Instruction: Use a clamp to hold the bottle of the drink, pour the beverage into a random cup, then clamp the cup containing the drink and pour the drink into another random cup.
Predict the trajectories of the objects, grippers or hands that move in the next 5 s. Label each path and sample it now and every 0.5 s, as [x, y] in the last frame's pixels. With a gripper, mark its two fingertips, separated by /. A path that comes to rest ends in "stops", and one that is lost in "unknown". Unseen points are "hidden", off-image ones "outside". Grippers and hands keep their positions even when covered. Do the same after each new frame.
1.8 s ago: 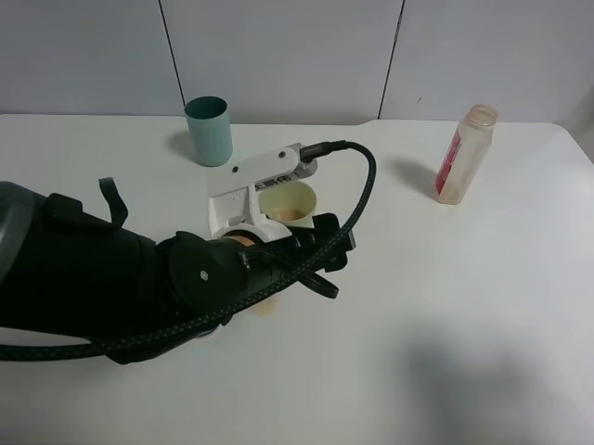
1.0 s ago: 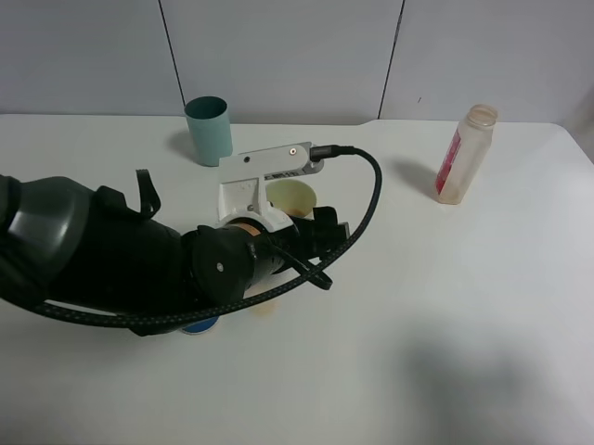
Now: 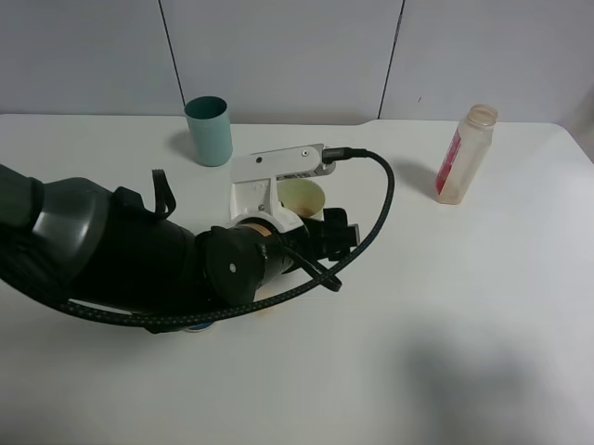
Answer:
pale yellow-green cup: [300, 222] [303, 221] [303, 221] [304, 224] [304, 226] [303, 226] [302, 226] [299, 224] [297, 220] [296, 215] [290, 210]
black robot gripper: [272, 226]/[329, 220] [276, 225]/[334, 217] [276, 225]/[334, 217] [276, 233]/[334, 226] [274, 232]/[330, 226] [274, 232]/[328, 227] [274, 232]/[327, 228] [273, 231]/[323, 228] [273, 229]/[321, 227] [271, 224]/[321, 223] [265, 220]/[315, 221]

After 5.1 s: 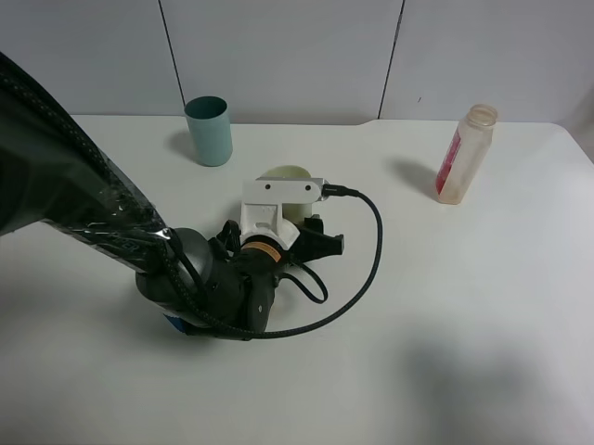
pale yellow-green cup: [288, 209] [296, 201] [300, 182] [266, 143] [217, 113] [160, 89] [120, 75] [126, 68] [132, 64] [143, 70] [152, 75]
black robot gripper: [263, 220]/[313, 221] [270, 211]/[320, 215] [274, 195]/[323, 201] [242, 155]/[288, 162] [195, 122]/[240, 130] [139, 96]/[183, 105] [98, 81]/[140, 94] [104, 71]/[144, 88] [110, 66]/[148, 83] [122, 68]/[158, 89] [130, 70]/[165, 95]

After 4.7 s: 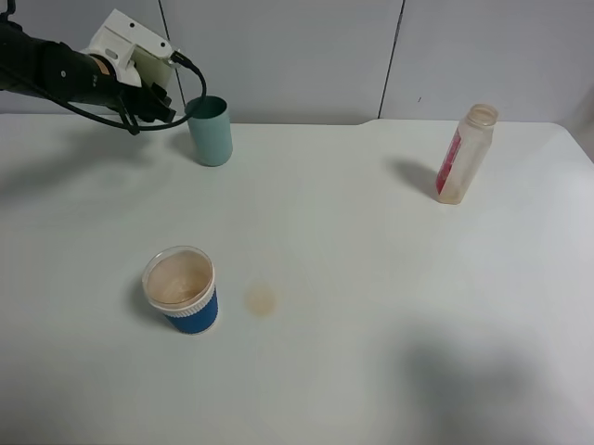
pale yellow-green cup: [148, 74] [153, 75] [158, 76] [165, 77] [169, 76] [171, 77] [172, 79] [170, 76] [167, 72] stops
black robot gripper: [127, 70]/[162, 94] [132, 70]/[166, 95] [137, 70]/[170, 97] [143, 68]/[174, 98] [146, 66]/[175, 99] [148, 65]/[174, 102] [148, 64]/[173, 103] [146, 62]/[171, 102] [144, 59]/[168, 98] [141, 56]/[166, 95] [141, 55]/[164, 96]

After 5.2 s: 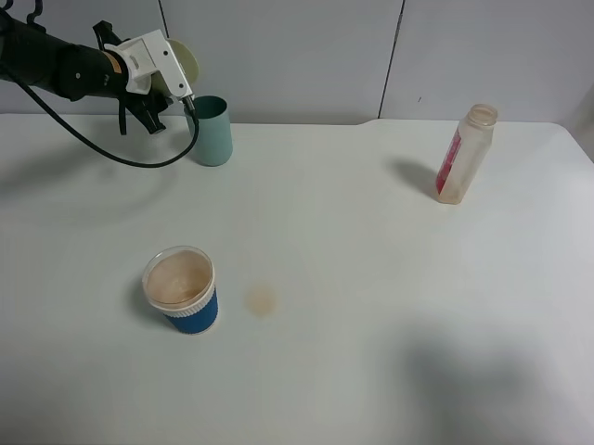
black robot gripper: [141, 55]/[162, 96] [143, 54]/[161, 98] [144, 54]/[160, 99] [146, 54]/[159, 99] [147, 53]/[159, 99] [149, 53]/[158, 99] [150, 51]/[157, 98] [152, 48]/[157, 94] [154, 44]/[156, 91] [156, 42]/[155, 88] [158, 39]/[154, 85]

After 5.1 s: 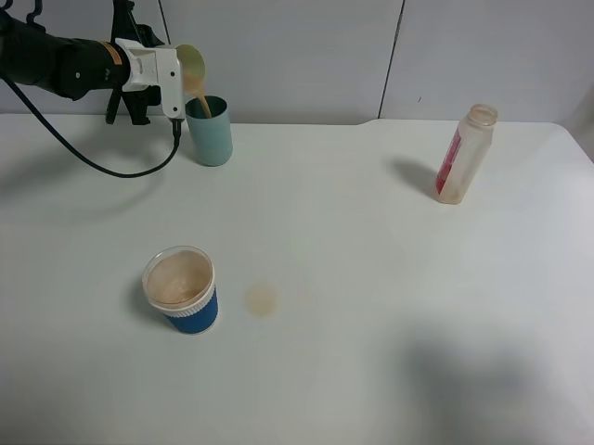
pale yellow-green cup: [171, 65] [173, 61] [174, 57] [175, 54] [177, 49] [179, 44] [181, 41] [181, 40] [168, 29] [152, 24] [145, 39]
black robot gripper: [159, 39]/[154, 84] [162, 35]/[155, 80] [164, 31]/[156, 76] [166, 27]/[156, 71] [168, 21]/[156, 64] [169, 16]/[156, 58] [171, 11]/[155, 52] [172, 9]/[155, 51] [153, 7]/[157, 49] [131, 19]/[163, 50] [124, 46]/[163, 63]

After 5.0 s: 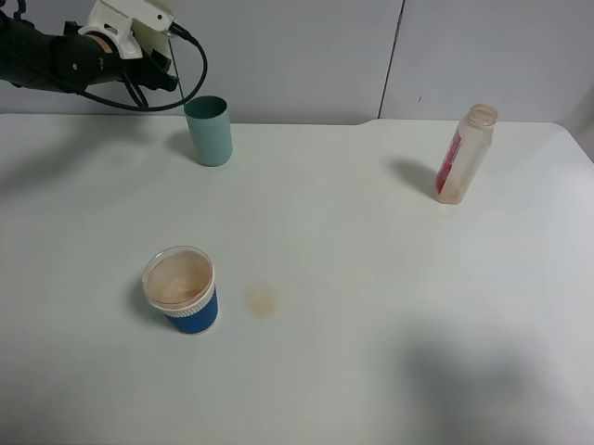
pale yellow-green cup: [148, 37] [107, 66] [97, 92] [102, 118] [107, 145] [107, 145] [106, 145] [104, 144] [104, 145] stops
black robot gripper: [127, 44]/[166, 61] [89, 77]/[130, 85] [81, 111]/[122, 110] [85, 134]/[126, 136] [90, 158]/[131, 162] [90, 158]/[131, 162] [89, 159]/[130, 161] [88, 159]/[129, 158] [85, 156]/[133, 154] [81, 152]/[138, 150] [73, 143]/[138, 139]

